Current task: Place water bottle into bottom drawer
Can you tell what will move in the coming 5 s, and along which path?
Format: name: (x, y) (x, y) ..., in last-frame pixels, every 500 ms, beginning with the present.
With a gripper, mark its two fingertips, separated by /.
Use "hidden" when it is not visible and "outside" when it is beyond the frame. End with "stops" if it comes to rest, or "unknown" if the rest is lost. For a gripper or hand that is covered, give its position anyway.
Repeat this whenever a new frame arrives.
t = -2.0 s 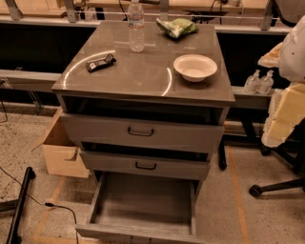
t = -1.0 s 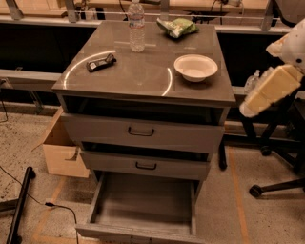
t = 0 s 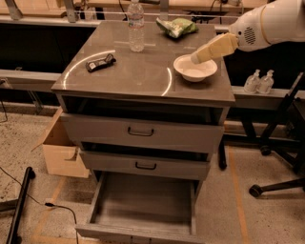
robot gripper with yellow fingers: (193, 60)/(193, 57) (191, 59)/(191, 56) (182, 56)/(182, 53) (173, 52)/(174, 49) (169, 48)/(170, 45) (168, 47)/(169, 44) (163, 47)/(164, 45) (154, 46)/(155, 43) (143, 43)/(145, 41) (135, 38)/(137, 36) (128, 35)/(131, 31)

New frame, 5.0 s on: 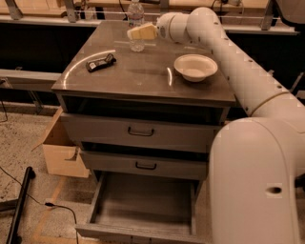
clear plastic water bottle: (136, 27) (136, 27) (136, 27) (136, 27) (136, 27) (142, 23) (147, 20) (150, 21) (149, 24) (147, 27) (145, 27)
robot gripper with yellow fingers: (128, 35)/(131, 31) (123, 33)/(127, 28) (120, 31)/(124, 26) (120, 28)/(125, 24) (124, 24)/(130, 19) (130, 21)/(135, 16) (137, 18)/(141, 13) (140, 18)/(144, 14) (138, 22)/(142, 16) (136, 25)/(140, 19) (133, 25)/(138, 18)

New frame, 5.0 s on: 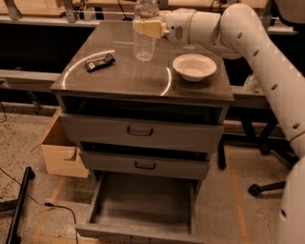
clear plastic water bottle: (145, 27) (141, 39) (133, 65) (128, 85) (127, 89) (124, 118) (117, 145) (118, 163) (119, 172) (123, 176) (129, 185)
robot gripper with yellow fingers: (133, 25)/(138, 18) (128, 39)/(132, 30) (120, 67)/(125, 55) (115, 89)/(120, 74) (113, 92)/(118, 78) (111, 122)/(115, 108) (106, 150)/(110, 135) (108, 169)/(111, 153) (111, 178)/(113, 161) (114, 183)/(117, 166) (122, 192)/(124, 175)

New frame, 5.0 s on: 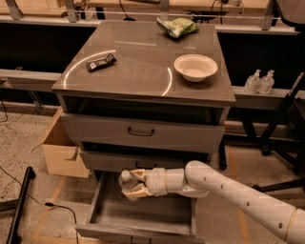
clear plastic water bottle: (129, 185) (130, 190) (132, 195) (133, 200) (133, 203) (133, 205) (132, 206) (132, 205) (132, 205) (132, 210) (131, 210)
robot gripper with yellow fingers: (122, 192)/(124, 175) (124, 197)/(126, 180) (125, 203)/(127, 186) (126, 207)/(128, 191) (127, 210)/(129, 194) (127, 212)/(129, 197) (126, 213)/(128, 198) (126, 212)/(128, 197) (125, 212)/(128, 197) (127, 222)/(132, 190) (129, 229)/(135, 186)

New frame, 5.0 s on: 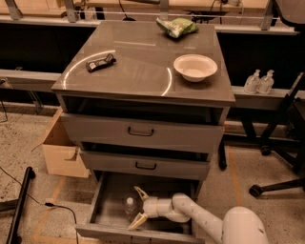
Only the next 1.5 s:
robot gripper with yellow fingers: (129, 229)/(135, 186) (133, 218)/(139, 192) (146, 210)/(149, 199) (158, 207)/(158, 204)

